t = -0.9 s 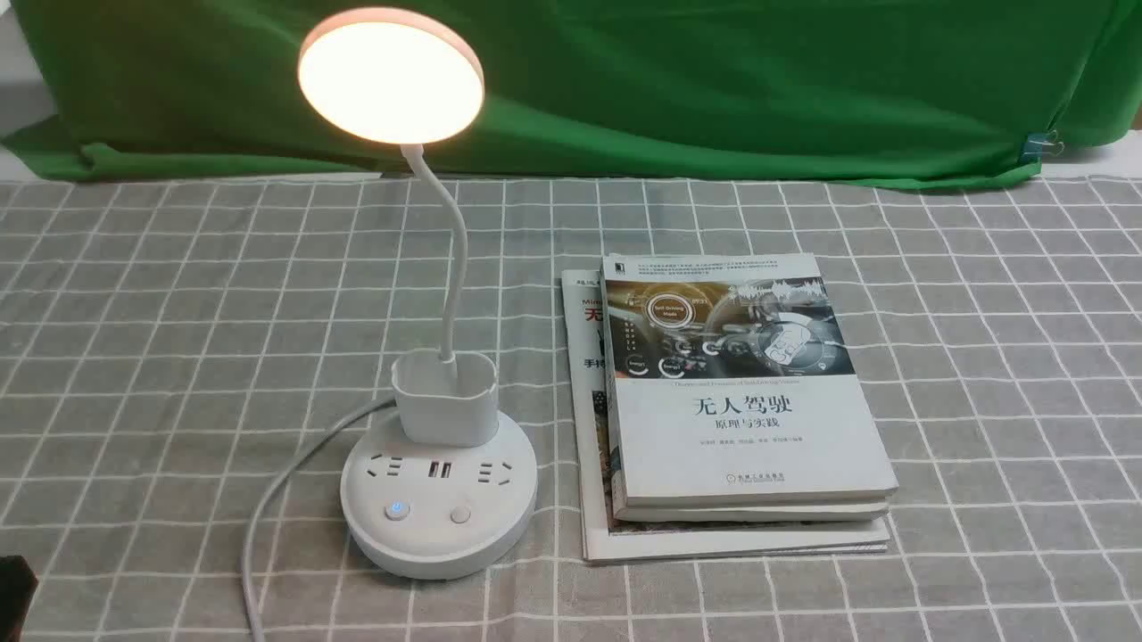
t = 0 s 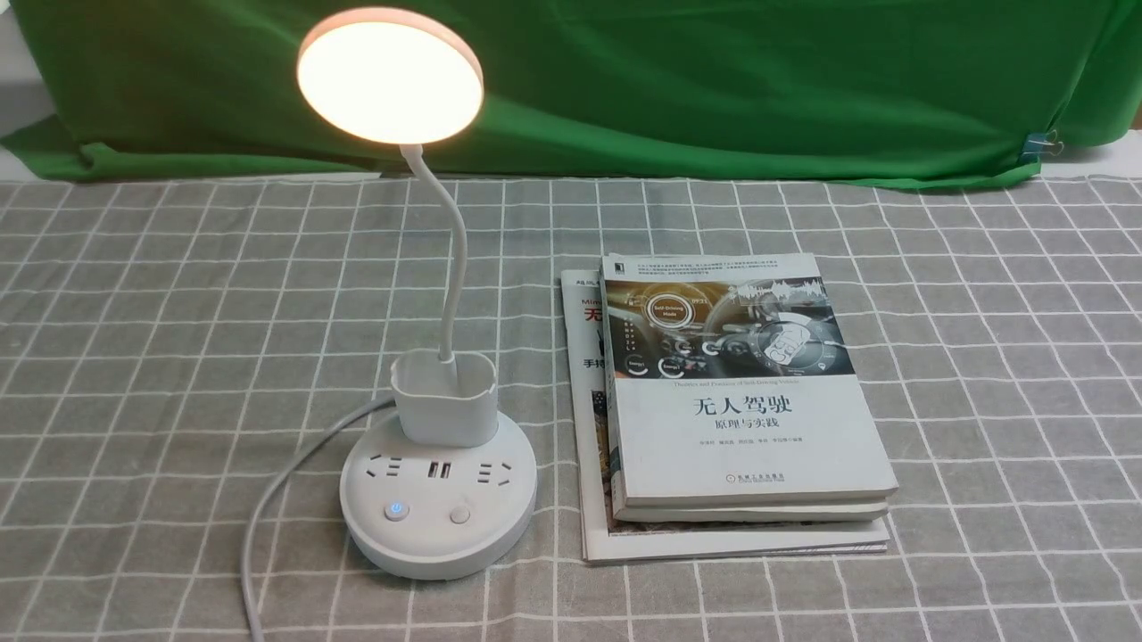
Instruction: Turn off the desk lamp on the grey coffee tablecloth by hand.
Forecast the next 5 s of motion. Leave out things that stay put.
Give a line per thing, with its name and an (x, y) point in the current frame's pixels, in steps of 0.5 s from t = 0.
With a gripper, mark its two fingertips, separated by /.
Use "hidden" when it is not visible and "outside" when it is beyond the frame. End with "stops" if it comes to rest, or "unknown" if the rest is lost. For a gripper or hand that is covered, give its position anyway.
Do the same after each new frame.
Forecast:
robot's left gripper: outside (65, 513)/(66, 513) (285, 550)/(286, 550) (470, 496)/(470, 496) (467, 515)/(468, 515) (468, 515)/(468, 516) (464, 510)/(464, 510) (462, 497)/(463, 497) (467, 520)/(467, 520) (431, 498)/(432, 499) (325, 533)/(328, 535)

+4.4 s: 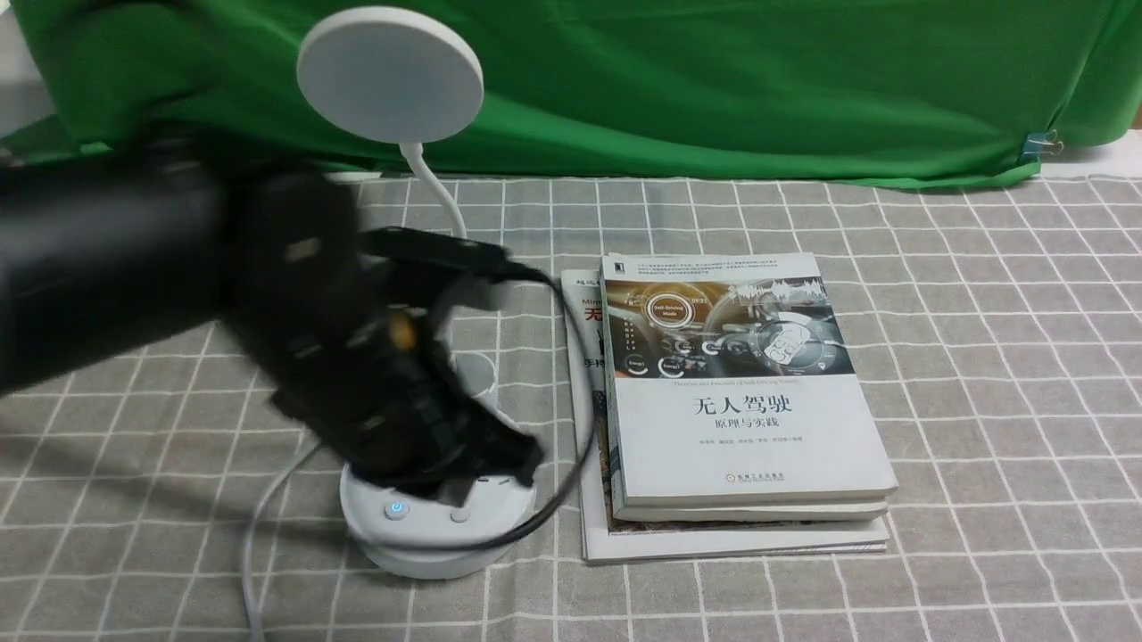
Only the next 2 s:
robot's left gripper: (456, 495)/(457, 495) (337, 525)/(340, 526) (302, 506)/(305, 508) outside (2, 588)/(7, 587)

